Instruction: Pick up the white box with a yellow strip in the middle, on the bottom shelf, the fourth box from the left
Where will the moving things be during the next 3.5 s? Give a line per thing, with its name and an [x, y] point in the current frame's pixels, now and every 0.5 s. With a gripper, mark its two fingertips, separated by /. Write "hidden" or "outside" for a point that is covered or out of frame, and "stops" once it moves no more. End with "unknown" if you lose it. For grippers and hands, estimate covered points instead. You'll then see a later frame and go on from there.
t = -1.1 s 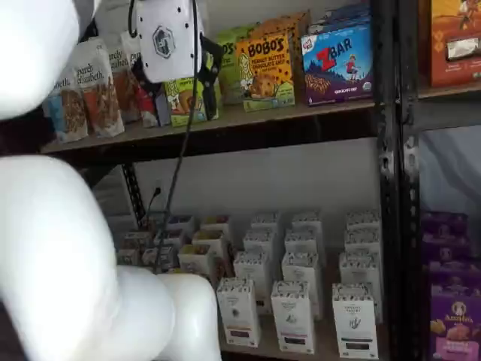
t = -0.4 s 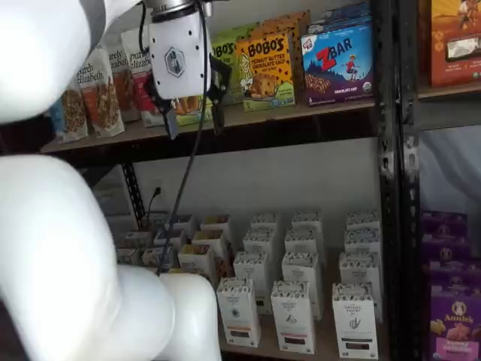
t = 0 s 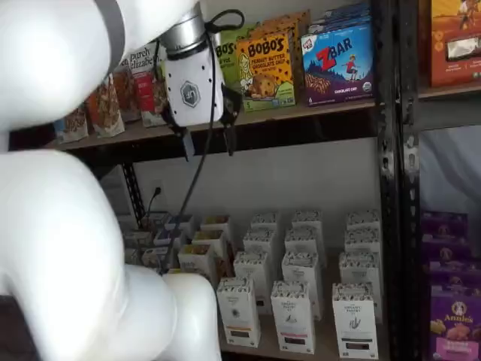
gripper: [192, 151]/[231, 145] [206, 184]/[242, 179] [211, 207]/[244, 204] [206, 225]/[237, 222] [194, 242]/[223, 242] [196, 258]/[223, 259] [207, 267]/[233, 267] [217, 270]/[242, 270]

